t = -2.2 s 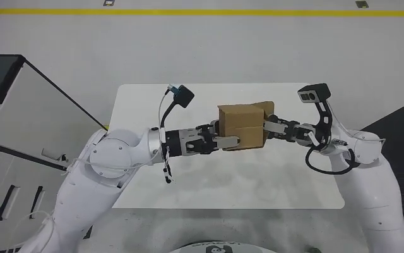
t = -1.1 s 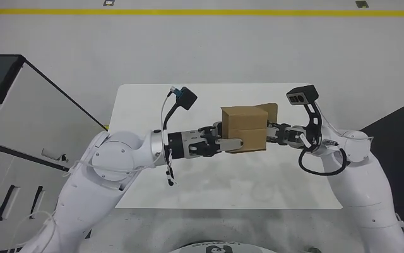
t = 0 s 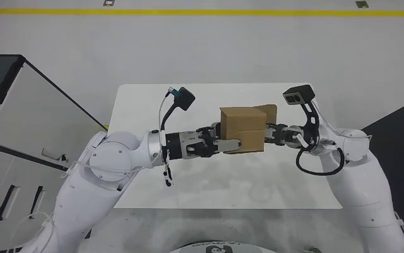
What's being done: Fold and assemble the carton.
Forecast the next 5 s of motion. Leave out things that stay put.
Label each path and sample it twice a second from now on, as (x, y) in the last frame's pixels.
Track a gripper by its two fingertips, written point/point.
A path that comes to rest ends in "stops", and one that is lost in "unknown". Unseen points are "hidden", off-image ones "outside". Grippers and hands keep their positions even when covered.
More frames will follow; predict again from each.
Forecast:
robot's left gripper: (231, 133)/(241, 145) (227, 130)/(236, 142) (227, 132)/(234, 143) (222, 132)/(224, 142) (224, 136)/(221, 147) (222, 136)/(219, 146) (222, 136)/(219, 145) (222, 137)/(221, 146) (223, 138)/(224, 148) stops
robot's right gripper: (248, 132)/(248, 132) (274, 131)/(262, 128) (332, 125)/(288, 115) (366, 119)/(304, 113) (311, 112)/(280, 114) (280, 118)/(261, 121) (282, 122)/(263, 123) (291, 127)/(269, 126) (290, 131)/(267, 129) (289, 135)/(266, 132) (282, 136)/(263, 134)

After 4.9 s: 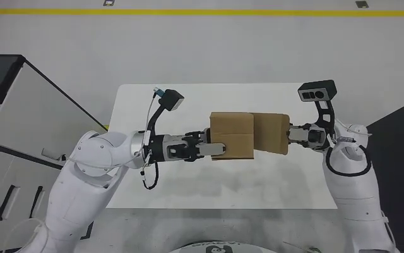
brown cardboard carton: (244, 135) (241, 135) (237, 133) (233, 132) (234, 133) (233, 135) (233, 136) (232, 135) (233, 135) (234, 136) (236, 137)
robot's right gripper: (284, 135)/(264, 133) (270, 138)/(260, 136) (274, 139)/(253, 134) (262, 136)/(251, 132) (257, 135)/(251, 133) (251, 136)/(249, 135) (250, 139)/(248, 139) (254, 135)/(253, 135) (253, 138)/(253, 137) (253, 138)/(252, 138) (260, 138)/(254, 136)

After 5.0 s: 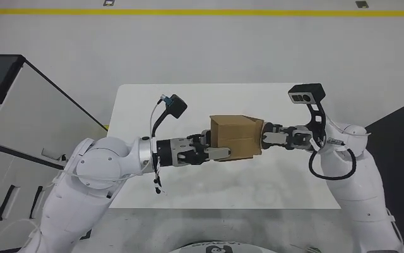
brown cardboard carton: (236, 137) (236, 139) (235, 139) (234, 138) (232, 134) (230, 129) (228, 124) (226, 119) (227, 116) (227, 108) (230, 107)
robot's left gripper: (220, 140)/(231, 154) (223, 142)/(231, 156) (224, 143)/(232, 156) (224, 141)/(233, 154) (221, 137)/(229, 149) (221, 135)/(227, 145) (224, 134)/(221, 136) (226, 133)/(217, 130) (229, 135)/(212, 123) (231, 130)/(206, 113) (235, 129)/(209, 111)
robot's right gripper: (260, 138)/(254, 136) (261, 135)/(255, 134) (259, 139)/(247, 138) (269, 138)/(241, 135) (289, 131)/(248, 125) (288, 126)/(251, 117) (273, 140)/(250, 110) (259, 151)/(244, 110) (260, 155)/(246, 102) (260, 152)/(245, 98) (250, 145)/(239, 89)

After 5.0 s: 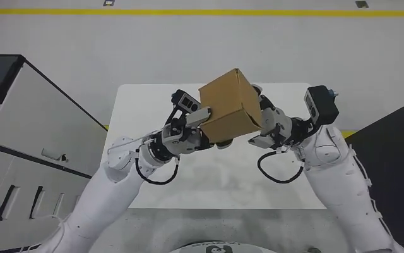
brown cardboard carton: (230, 107) (232, 107) (233, 111) (232, 113) (233, 115) (249, 106) (265, 97) (269, 99) (261, 107) (254, 115) (250, 119)
robot's left gripper: (235, 129)/(209, 111) (235, 129)/(210, 112) (236, 132)/(212, 115) (236, 135)/(213, 120) (236, 136)/(213, 120) (236, 141)/(194, 116) (233, 142)/(192, 119) (217, 134)/(189, 119) (201, 132)/(176, 118) (137, 112)/(115, 97) (137, 112)/(115, 97)
robot's right gripper: (250, 145)/(239, 89) (249, 147)/(235, 88) (253, 149)/(237, 88) (249, 142)/(236, 94) (248, 139)/(236, 97) (255, 134)/(243, 94) (294, 111)/(273, 85) (280, 122)/(268, 90) (273, 130)/(265, 94) (258, 142)/(263, 99) (249, 145)/(264, 96)

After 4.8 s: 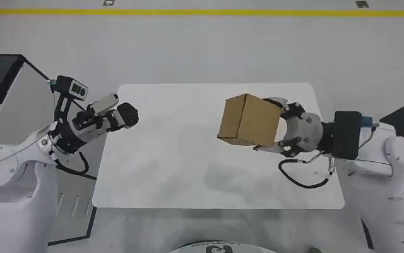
brown cardboard carton: (249, 120) (251, 118) (258, 104) (251, 102) (235, 92) (230, 94) (235, 90) (245, 87) (254, 88) (251, 89) (243, 89)
robot's right gripper: (253, 145)/(261, 99) (249, 143)/(267, 95) (252, 128)/(275, 86) (246, 126)/(269, 92) (232, 109)/(239, 101) (236, 98)/(239, 102) (237, 94)/(239, 107) (252, 85)/(251, 114) (259, 83)/(259, 120) (250, 91)/(256, 120) (245, 92)/(254, 112)

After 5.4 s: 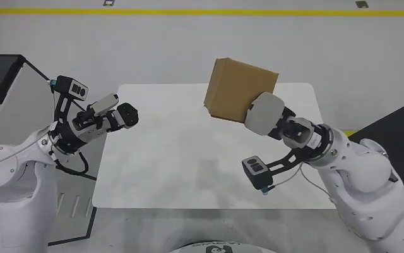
brown cardboard carton: (240, 90) (236, 87) (251, 79) (262, 72) (254, 95) (259, 131) (263, 153) (244, 178) (236, 186) (256, 162) (277, 139)
robot's right gripper: (234, 99)/(253, 106) (227, 105)/(255, 98) (238, 103)/(279, 70) (251, 99)/(282, 60) (257, 134)/(273, 79) (271, 164)/(270, 100) (280, 194)/(272, 116) (259, 208)/(253, 131) (246, 214)/(243, 140) (237, 200)/(246, 129) (283, 194)/(285, 107)

